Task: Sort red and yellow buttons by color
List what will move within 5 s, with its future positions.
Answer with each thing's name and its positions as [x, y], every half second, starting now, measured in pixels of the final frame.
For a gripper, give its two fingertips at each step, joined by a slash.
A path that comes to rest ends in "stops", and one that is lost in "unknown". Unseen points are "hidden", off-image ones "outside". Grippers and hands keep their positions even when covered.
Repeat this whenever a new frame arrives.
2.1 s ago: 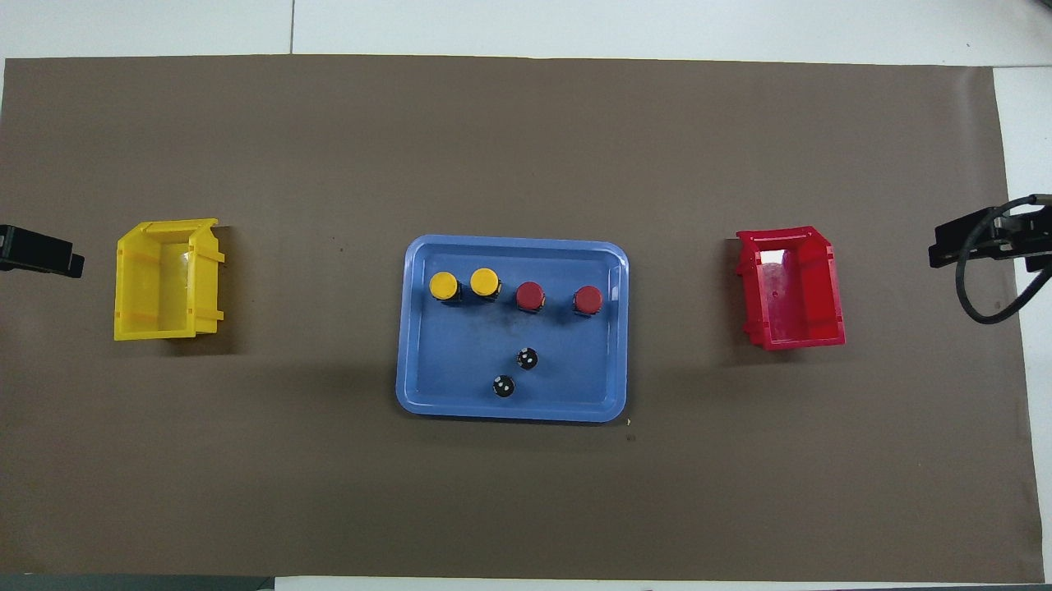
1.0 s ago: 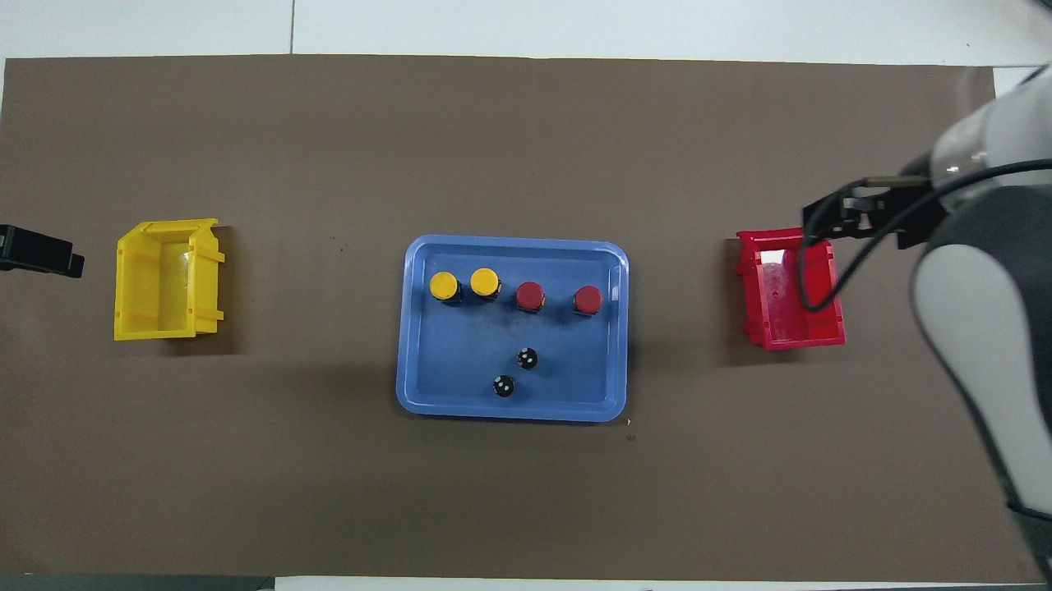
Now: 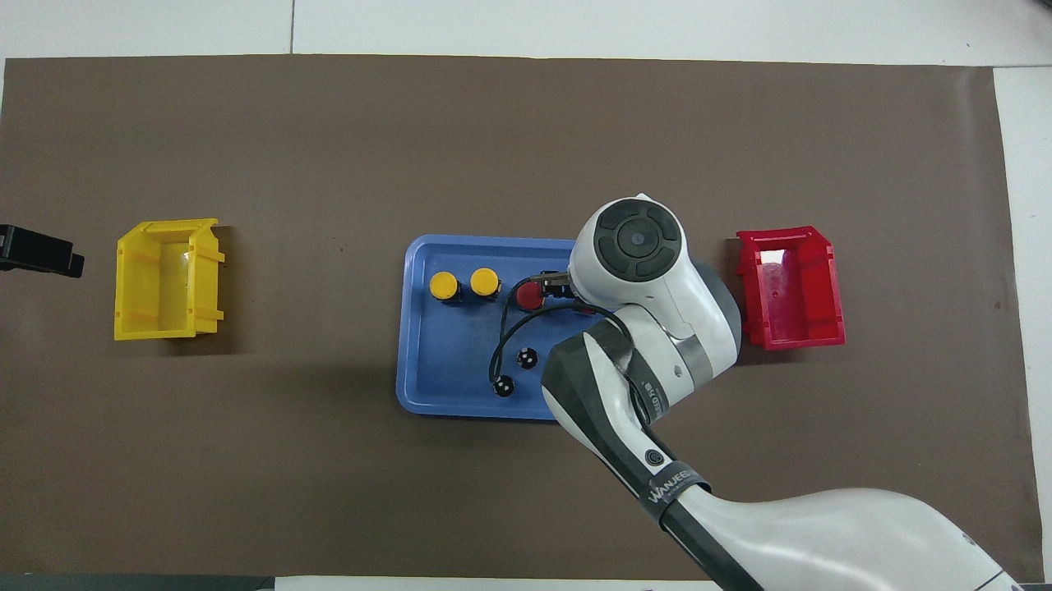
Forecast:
red button: [587, 300] hidden hidden hidden hidden hidden hidden hidden hidden [792, 314] hidden
yellow button: [444, 287] [444, 287] [444, 287] [444, 287] [444, 287] [444, 287] hidden hidden hidden [357, 255] [191, 251]
robot's left gripper: [71, 265]/outside [71, 265]/outside [68, 264]/outside [228, 235]/[146, 242] [431, 262]/[372, 291] [444, 259]/[400, 300] [456, 269]/[417, 311] [461, 261]/[424, 302] [449, 270]/[431, 289] [374, 238]/[347, 253] [182, 237]/[150, 235]
robot's right gripper: [619, 286]/[561, 288] [611, 296]/[569, 299] [618, 287]/[590, 288] [809, 277]/[775, 279] [827, 287]/[796, 291] [820, 297]/[792, 302] [812, 304]/[785, 310] [809, 308]/[780, 313] [824, 297]/[786, 307] [815, 267]/[763, 278] [617, 266]/[565, 267]

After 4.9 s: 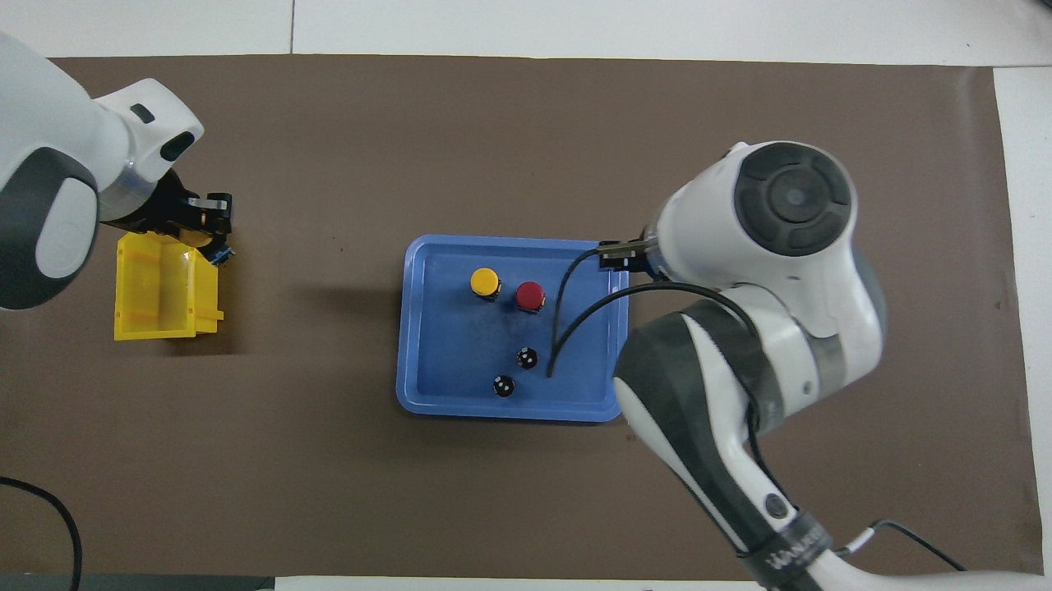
red button: [529, 297] hidden hidden hidden hidden hidden hidden hidden [787, 276] stops
yellow button: [205, 245] [146, 271] [145, 288] [159, 299] stops
robot's left gripper: [218, 232]/[186, 232] [135, 255]/[105, 251] [157, 278]/[129, 275] [171, 288]/[145, 286] [175, 298]/[149, 297] [181, 295]/[141, 295] [151, 264]/[90, 263] [338, 248]/[270, 273] [470, 276]/[406, 290] [512, 273]/[450, 279] [506, 270]/[455, 274]
robot's right gripper: [669, 259]/[616, 262] [561, 282]/[513, 282] [556, 291]/[510, 293] [552, 298]/[515, 299] [548, 295]/[522, 296] [703, 258]/[671, 262] [824, 242]/[794, 250] [816, 263]/[789, 269] [804, 268]/[778, 275] [803, 273]/[773, 281] [837, 251]/[797, 264]

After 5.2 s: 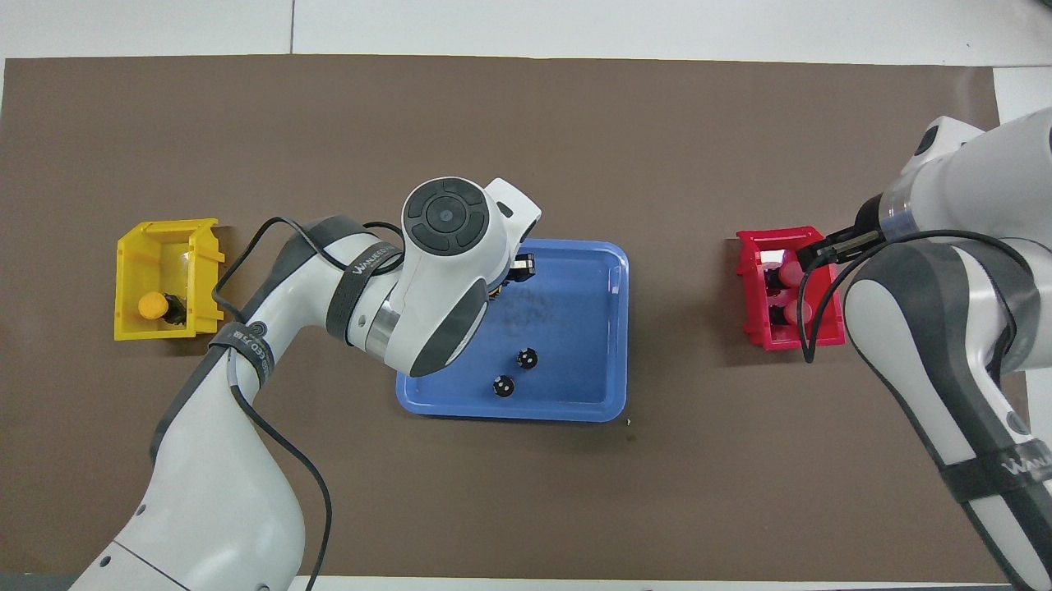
yellow button: hidden [448, 279] [335, 264] [239, 246] [120, 224] [123, 225] [150, 241] [166, 255] stops
robot's left gripper: [502, 276]/[468, 280] [473, 261]/[446, 266] [330, 250]/[298, 257] [240, 235]/[208, 241] [124, 208]/[94, 221] [125, 212]/[100, 226] [154, 226]/[129, 238] [176, 250]/[150, 257] [175, 248]/[146, 256] [136, 214]/[99, 225] [94, 223]/[18, 231]
robot's right gripper: [852, 243]/[805, 259] [912, 262]/[840, 279] [1031, 271]/[945, 273] [1050, 270]/[963, 264] [1050, 266]/[964, 259] [1050, 272]/[962, 267] [1028, 270]/[940, 268] stops

